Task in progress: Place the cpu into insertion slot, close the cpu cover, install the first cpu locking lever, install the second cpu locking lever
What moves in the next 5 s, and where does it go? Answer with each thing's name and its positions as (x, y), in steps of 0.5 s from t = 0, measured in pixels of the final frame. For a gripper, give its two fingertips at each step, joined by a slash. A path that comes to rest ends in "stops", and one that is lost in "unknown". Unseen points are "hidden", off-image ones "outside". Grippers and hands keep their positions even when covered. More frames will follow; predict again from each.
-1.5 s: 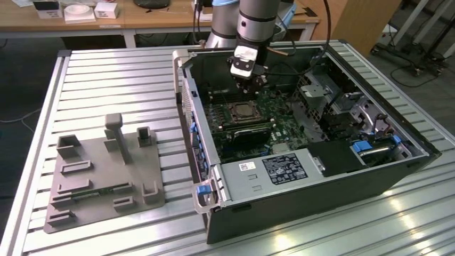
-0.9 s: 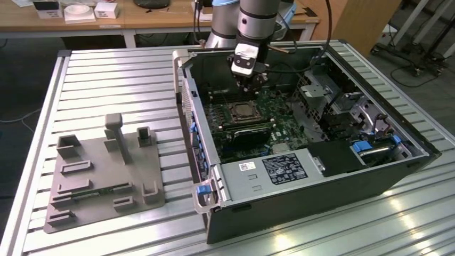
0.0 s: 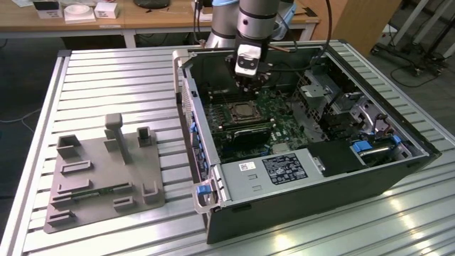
gripper: (243, 97)/(243, 97) (242, 97)/(242, 97) (241, 97)/(241, 97) (238, 98)/(238, 98) (233, 98)/(233, 98) (231, 99)/(231, 99) (230, 99)/(230, 99) (230, 99)/(230, 99) (228, 99)/(228, 99) (225, 99)/(224, 99) (224, 99)/(224, 99)

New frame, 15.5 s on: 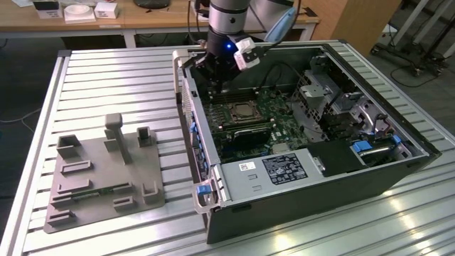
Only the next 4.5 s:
metal cpu locking lever: (225, 95) (226, 95) (228, 94) (230, 94) (233, 94) (237, 94) stops
gripper: (219, 92)/(219, 92) (221, 92)/(221, 92) (224, 92)/(224, 92) (227, 91)/(227, 91) (231, 91)/(231, 91) (233, 91)/(233, 91) stops

